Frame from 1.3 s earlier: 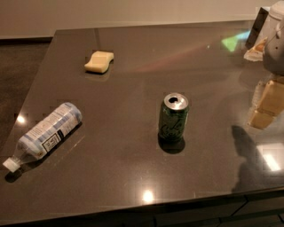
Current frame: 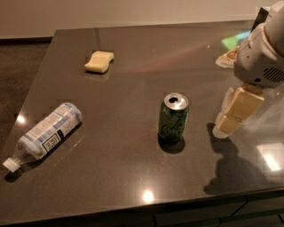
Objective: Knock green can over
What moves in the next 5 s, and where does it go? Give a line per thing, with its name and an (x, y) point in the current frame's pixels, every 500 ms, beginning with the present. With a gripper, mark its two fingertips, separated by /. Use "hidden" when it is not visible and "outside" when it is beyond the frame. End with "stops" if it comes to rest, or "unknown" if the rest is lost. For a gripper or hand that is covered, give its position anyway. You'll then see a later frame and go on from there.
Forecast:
green soda can: (173, 117) (173, 117) (173, 117) (173, 118) (172, 119) (176, 108) (180, 98) (181, 89) (180, 88) (178, 91) (175, 94)
robot gripper: (217, 63)/(217, 134) (196, 72)/(195, 142) (179, 80)/(177, 148) (175, 87)/(172, 144) (171, 99)/(168, 128) (174, 90)/(172, 116) (178, 80)/(176, 105) (178, 72)/(178, 95) (177, 71)/(178, 95) (174, 75)/(177, 98) (172, 78)/(175, 102)

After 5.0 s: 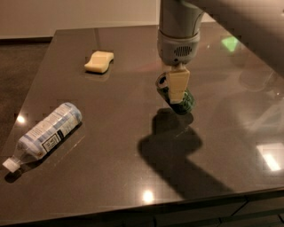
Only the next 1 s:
green soda can: (175, 94) (159, 93) (116, 89)
robot gripper: (172, 78)/(175, 102) (169, 75)/(174, 105) (166, 62)/(175, 113)

